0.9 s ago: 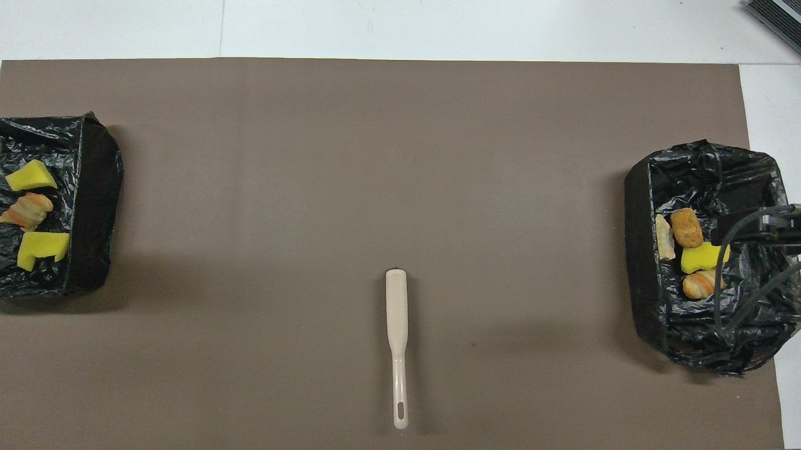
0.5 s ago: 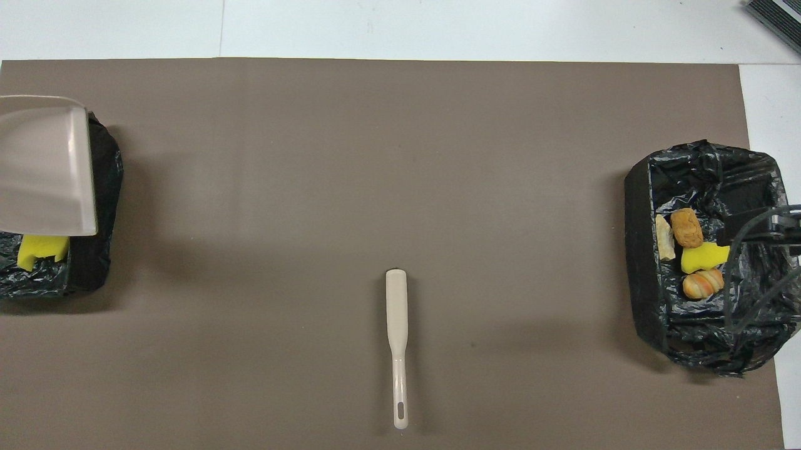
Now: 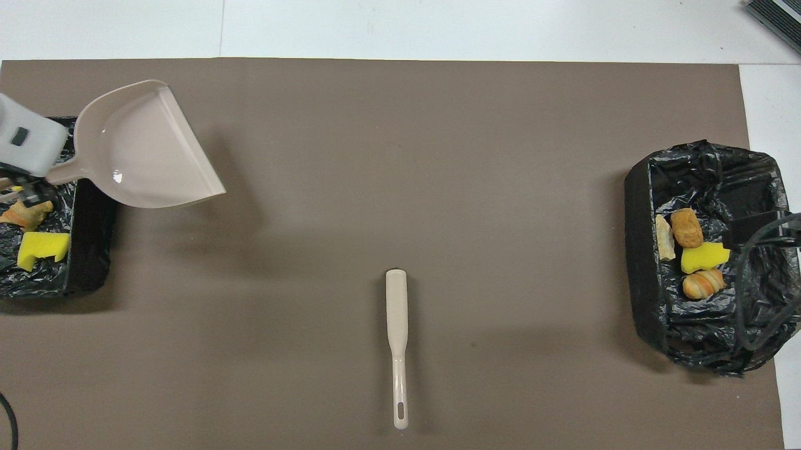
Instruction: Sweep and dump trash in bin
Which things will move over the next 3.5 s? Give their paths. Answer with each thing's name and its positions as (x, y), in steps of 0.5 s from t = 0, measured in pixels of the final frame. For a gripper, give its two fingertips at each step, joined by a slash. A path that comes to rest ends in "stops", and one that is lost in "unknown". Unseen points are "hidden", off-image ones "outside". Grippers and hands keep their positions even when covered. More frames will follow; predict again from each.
beige dustpan: (135, 150) (252, 148) (341, 152) (380, 166) (392, 170) stops
robot's left gripper: (43, 189)/(35, 172) (221, 209)/(205, 200) (333, 214)/(317, 210) (392, 230)/(377, 230) (403, 228)/(367, 229) (307, 202)/(253, 197) (157, 200)/(92, 188) (96, 221)/(26, 204)

